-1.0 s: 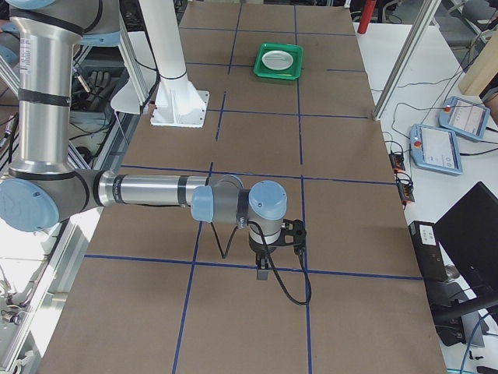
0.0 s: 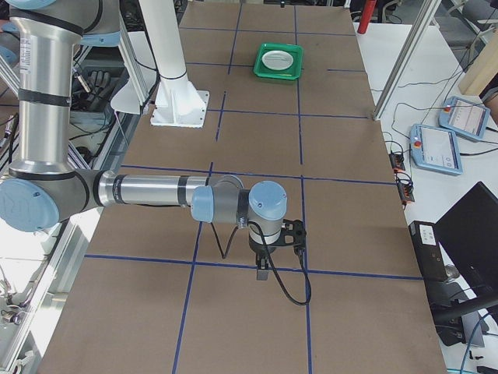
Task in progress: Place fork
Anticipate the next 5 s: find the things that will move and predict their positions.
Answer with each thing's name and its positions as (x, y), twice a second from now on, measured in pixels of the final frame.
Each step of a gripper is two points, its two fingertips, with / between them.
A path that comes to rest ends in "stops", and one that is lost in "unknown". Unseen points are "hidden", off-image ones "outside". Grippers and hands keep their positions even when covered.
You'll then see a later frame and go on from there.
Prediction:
pale plastic fork: (278, 59) (278, 59) (278, 59) (278, 59) (278, 59) (278, 59) (278, 59) (279, 55) (280, 50) (281, 48) (283, 41)
right gripper: outside outside outside (278, 58)/(278, 54) (278, 61)/(278, 57) (278, 60)/(278, 58) (278, 60)/(278, 58) (278, 55)/(278, 54) (279, 51)/(279, 50) (281, 48)/(281, 47) (283, 42)/(283, 40)

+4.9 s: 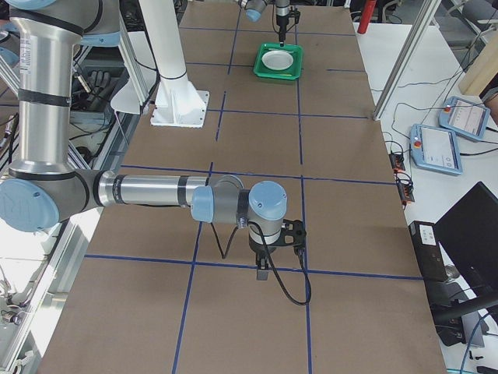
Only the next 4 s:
pale plastic fork: (282, 45) (287, 23) hidden hidden hidden hidden hidden hidden hidden
right gripper: (282, 46)/(282, 44) (287, 24)/(287, 23) outside outside outside outside outside outside outside

